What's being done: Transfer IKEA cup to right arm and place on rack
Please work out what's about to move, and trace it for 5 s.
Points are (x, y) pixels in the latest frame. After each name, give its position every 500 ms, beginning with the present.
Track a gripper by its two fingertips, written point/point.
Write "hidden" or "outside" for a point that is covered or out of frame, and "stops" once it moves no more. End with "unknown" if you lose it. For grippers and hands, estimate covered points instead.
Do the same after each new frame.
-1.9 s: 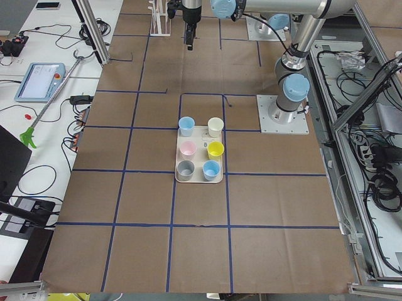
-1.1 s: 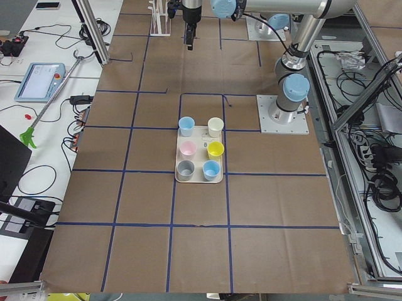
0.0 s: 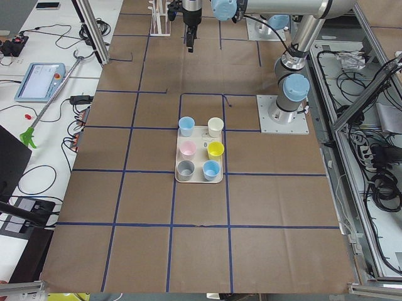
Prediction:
light blue cup: (187, 126) (187, 126) (187, 126) (187, 126) (187, 126) (187, 126) (187, 126) (187, 126) (187, 127) (185, 120) (184, 114)
robot's left gripper: (191, 53)/(194, 40) (192, 68)/(196, 55) (192, 89)/(196, 75) (189, 101)/(192, 87) (186, 115)/(189, 102) (186, 124)/(189, 111) (187, 129)/(189, 115) (187, 129)/(189, 116) (189, 123)/(190, 121) (189, 118)/(189, 117) (186, 107)/(186, 106)

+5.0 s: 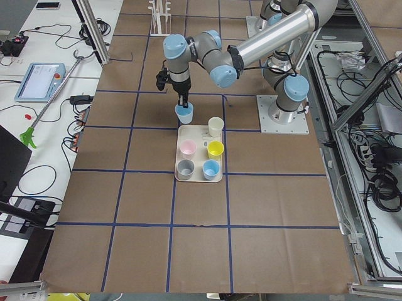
light blue cup: (184, 114) (171, 98) (158, 83) (153, 70) (155, 59) (162, 48) (167, 39) (169, 36) (170, 34) stops
robot's left gripper: (186, 107)/(186, 106) (176, 95)/(176, 94) (160, 78)/(161, 78) (154, 67)/(154, 66) (159, 50)/(159, 50) (168, 37)/(169, 36) (173, 34)/(173, 33) (176, 30)/(176, 30) stops
robot's right gripper: outside (183, 6)/(181, 1) (182, 16)/(179, 15) (178, 12)/(173, 11) (176, 9)/(173, 12) outside/(171, 9) outside/(170, 7) outside/(171, 10) (169, 13)/(176, 27) (170, 18)/(177, 31) (171, 20)/(179, 34)

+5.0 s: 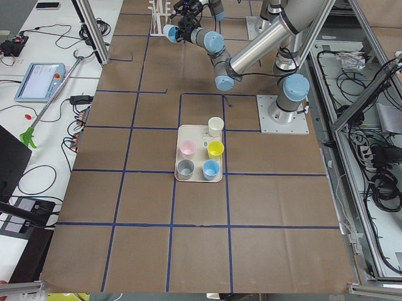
light blue cup: (171, 33) (172, 33) (172, 32) (173, 32) (173, 32) (173, 33) (173, 32) (173, 32) (170, 27) (164, 19) (160, 14)
robot's left gripper: (177, 29)/(177, 29) (177, 29)/(177, 28) (177, 29)/(178, 28) (178, 28)/(178, 28) (178, 28)/(178, 28) (178, 28)/(178, 28) (177, 28)/(178, 27) (173, 33)/(181, 25) (172, 34)/(183, 22) (170, 42)/(180, 29) (169, 47)/(175, 31)
robot's right gripper: (171, 20)/(179, 34) (170, 23)/(178, 36) (168, 23)/(176, 37) (167, 26)/(175, 39) (167, 25)/(175, 39) (167, 29)/(174, 39) (168, 29)/(174, 39) (167, 29)/(174, 39) (165, 25)/(171, 35) (160, 16)/(162, 23) (154, 8)/(154, 9)

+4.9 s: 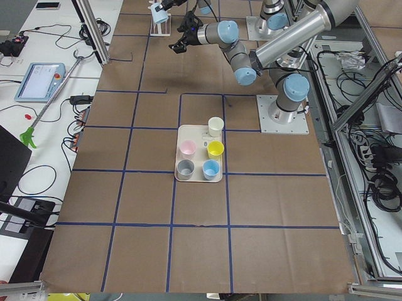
light blue cup: (160, 14) hidden hidden hidden hidden (148, 2) (149, 5) (150, 10) (151, 14) stops
robot's left gripper: (170, 47)/(177, 31) (168, 42)/(172, 25) (181, 43)/(182, 28) (192, 51)/(192, 38) (195, 56)/(195, 43) (199, 59)/(199, 47) (202, 70)/(203, 57) (205, 94)/(206, 80) (212, 107)/(213, 92) (215, 114)/(215, 100) (217, 122)/(217, 107)
robot's right gripper: (156, 11)/(156, 13) (151, 1)/outside outside outside outside (145, 0)/outside (146, 3)/outside (146, 4)/outside (147, 4)/outside (146, 1)/outside outside

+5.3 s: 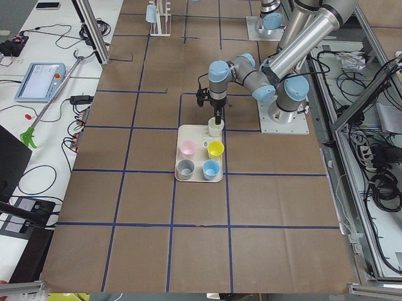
cream cup: (215, 127) (216, 127) (216, 128) (214, 126) (196, 111) (179, 96) (158, 79) (144, 63) (141, 51) (155, 41) (157, 38)
robot's left gripper: (218, 124)/(218, 110) (216, 126)/(216, 112) (217, 126)/(217, 117) (215, 123)/(215, 122) (207, 113)/(207, 112) (183, 90)/(183, 90) (156, 71)/(156, 70) (147, 59)/(148, 58) (149, 47)/(149, 47) (164, 38)/(164, 38) (167, 37)/(168, 37)
robot's right gripper: outside outside outside outside outside/(154, 5) outside/(154, 9) outside/(155, 10) outside/(156, 12) (156, 3)/(161, 19) (158, 7)/(164, 22) (159, 9)/(165, 23)

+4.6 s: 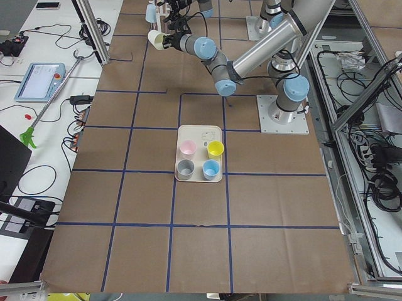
robot's right gripper: (158, 7)/(164, 22) (159, 9)/(165, 24) (159, 10)/(165, 25) (159, 13)/(165, 27) (158, 18)/(164, 32) (157, 22)/(163, 36) (156, 23)/(162, 38) (155, 25)/(162, 39) (155, 26)/(162, 41) stops

